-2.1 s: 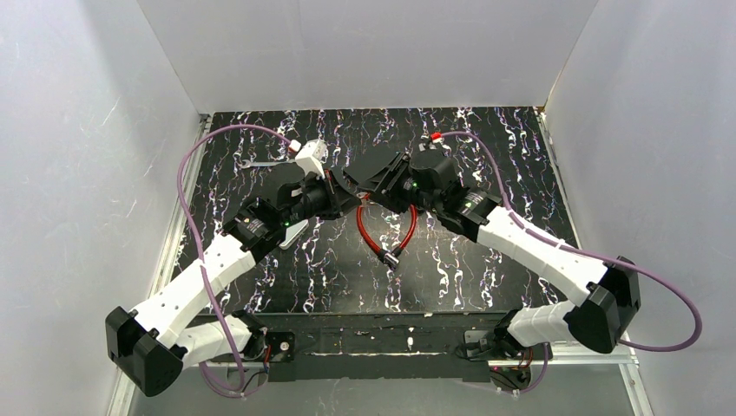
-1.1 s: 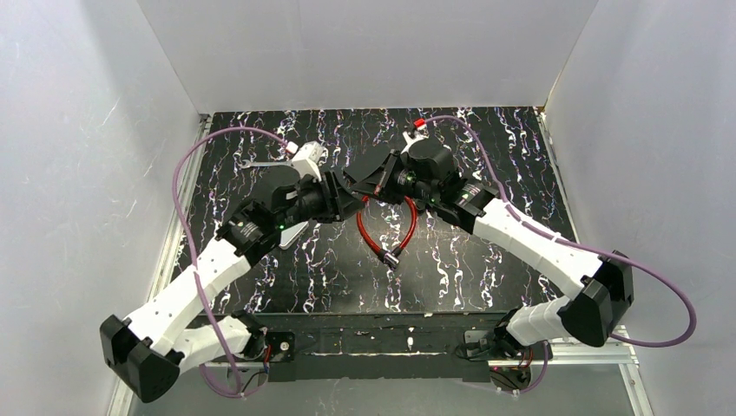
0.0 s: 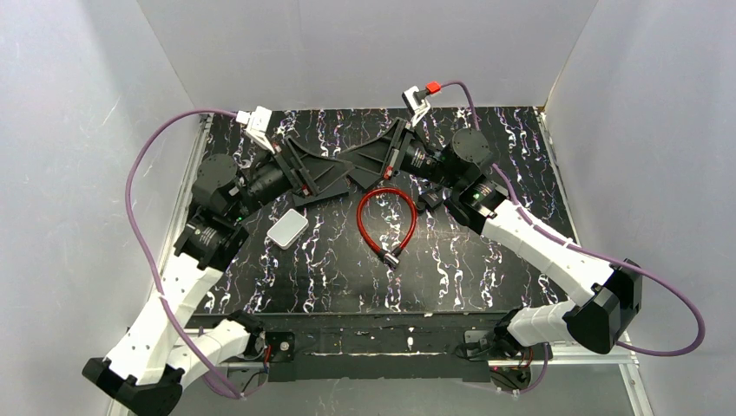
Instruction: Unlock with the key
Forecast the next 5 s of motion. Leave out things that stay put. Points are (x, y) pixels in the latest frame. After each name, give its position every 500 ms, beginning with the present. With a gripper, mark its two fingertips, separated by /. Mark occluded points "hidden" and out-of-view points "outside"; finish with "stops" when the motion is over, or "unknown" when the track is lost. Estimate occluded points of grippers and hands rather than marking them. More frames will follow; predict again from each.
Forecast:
small silver key: hidden hidden hidden hidden (333, 162) (331, 165) (328, 168) (324, 170) (320, 167) (315, 169) (324, 187)
robot's left gripper: (335, 163)/(348, 167) (348, 157)/(350, 158) (346, 167)/(350, 169) (343, 172)/(343, 172) (337, 177)/(337, 177) (333, 178)/(333, 178) (320, 165)/(320, 165) (319, 149)/(319, 149) (317, 150)/(317, 150) (317, 151)/(317, 151) (292, 171)/(308, 170)
robot's right gripper: (339, 155)/(339, 155) (339, 154)/(339, 154) (337, 151)/(337, 151) (336, 155)/(337, 156) (336, 155)/(337, 156) (335, 159)/(340, 161) (347, 158)/(347, 157) (328, 169)/(328, 169) (324, 163)/(323, 163) (319, 161)/(319, 161) (314, 166)/(314, 166)

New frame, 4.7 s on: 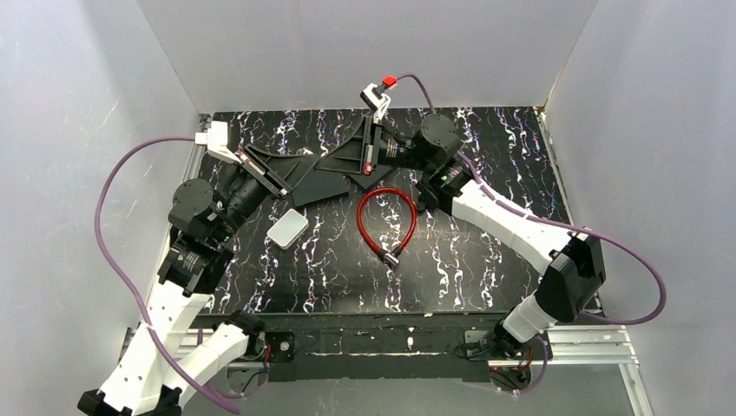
small silver key: (314, 170) (333, 203) (349, 229) (355, 236) (353, 233) (353, 232) (351, 233) (336, 237) (321, 240) (312, 245) (305, 254)
robot's left gripper: (312, 157)/(314, 156) (266, 187)/(290, 187) (309, 210)/(324, 224) (341, 220)/(345, 227) (347, 221)/(348, 226) (349, 226)/(349, 226) (345, 228)/(345, 228) (327, 236)/(327, 236) (313, 237)/(313, 237) (306, 241)/(306, 241) (295, 251)/(295, 251)
robot's right gripper: (316, 163)/(316, 163) (325, 184)/(325, 184) (358, 230)/(358, 230) (365, 234)/(365, 234) (360, 232)/(360, 232) (358, 230)/(358, 230) (355, 219)/(362, 215) (378, 213)/(401, 210) (373, 239)/(397, 232) (372, 249)/(394, 238) (372, 254)/(387, 239)

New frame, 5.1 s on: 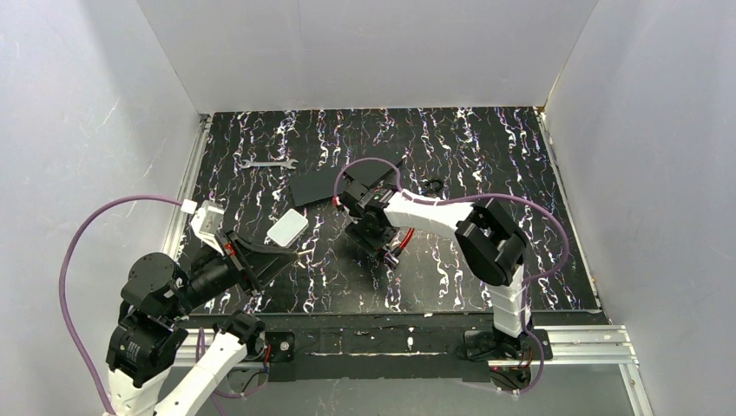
red cable lock: (386, 228) (389, 228) (392, 228) (394, 229) (386, 223) (384, 208) (383, 191) (387, 180) (394, 184) (394, 193) (390, 196)
small silver key: (304, 255) (303, 253) (302, 251) (301, 249) (310, 237) (321, 224) (328, 213) (334, 198) (334, 186) (334, 184) (344, 180)
robot's left gripper: (295, 250)/(295, 250) (297, 247)/(297, 247) (298, 244)/(298, 244) (294, 243)/(294, 243) (302, 233)/(302, 233) (315, 220)/(315, 220) (322, 210)/(322, 210) (329, 196)/(329, 196) (323, 181)/(323, 181) (325, 177)/(325, 177) (343, 177)/(343, 177)
robot's right gripper: (374, 255)/(387, 241) (376, 252)/(378, 251) (366, 244)/(370, 245) (362, 226)/(366, 228) (362, 200)/(365, 204) (373, 182)/(375, 187) (373, 155)/(374, 160) (383, 148)/(383, 153) (389, 143)/(390, 148) (382, 158)/(383, 164) (379, 158)/(380, 164)

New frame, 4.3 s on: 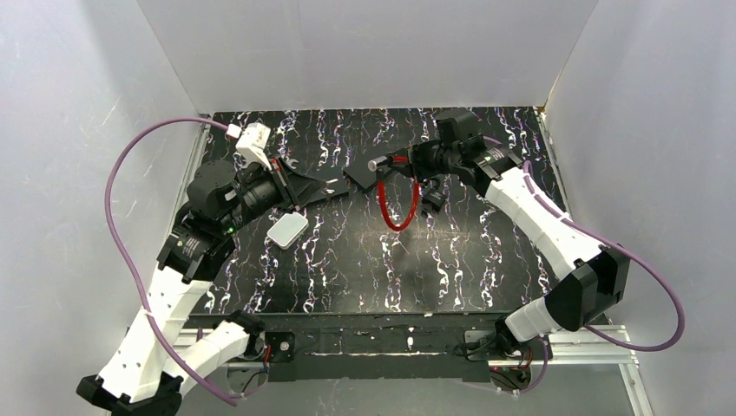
small silver key: (330, 185) (340, 182) (350, 178) (358, 178) stops
robot's left gripper: (322, 181)/(322, 181) (337, 176)/(337, 176) (343, 173)/(343, 173) (351, 173)/(351, 173) stops

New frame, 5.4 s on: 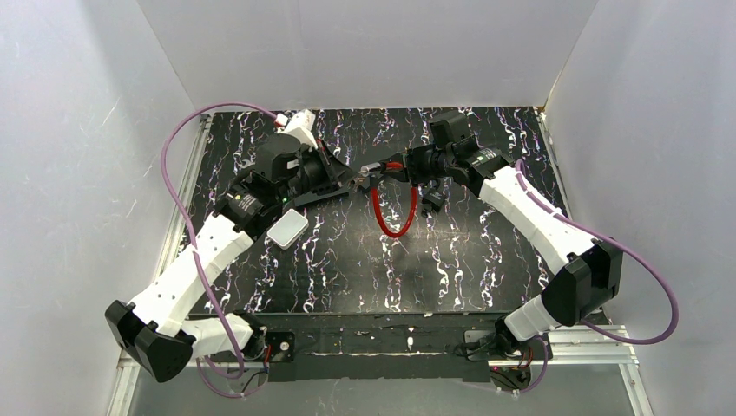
robot's left gripper: (353, 172)/(353, 172) (353, 171)/(353, 171) (354, 171)/(354, 171) (355, 171)/(355, 171) (357, 171)/(357, 171) (363, 169)/(363, 169) (367, 166)/(367, 166) (369, 169)/(369, 169) (371, 171)/(371, 171) (370, 173)/(370, 173) (371, 180)/(371, 180)

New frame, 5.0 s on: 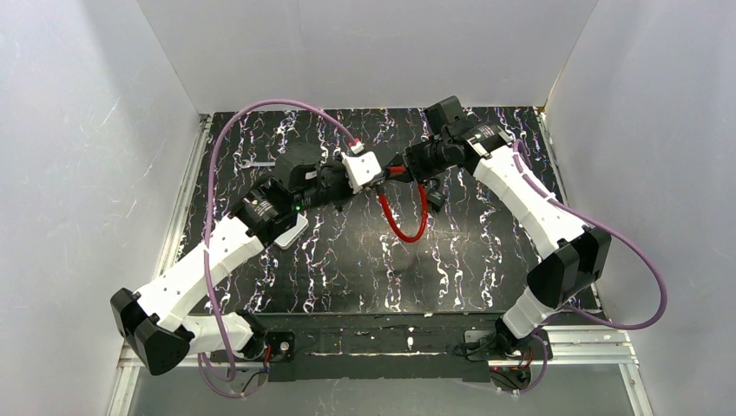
robot's left gripper: (371, 181)/(371, 181) (375, 187)/(375, 187) (373, 191)/(373, 191) (365, 190)/(366, 216) (341, 184)/(357, 222) (337, 178)/(362, 190) (346, 186)/(366, 186) (365, 189)/(373, 188) (372, 188)/(375, 187) stops
robot's right gripper: (384, 172)/(386, 177) (384, 175)/(386, 181) (382, 179)/(385, 184) (377, 176)/(380, 182) (378, 176)/(381, 181) (378, 171)/(380, 177) (379, 170)/(381, 176) (379, 171)/(381, 176) (383, 161)/(388, 172) (391, 150)/(407, 160) (398, 198)/(412, 188)

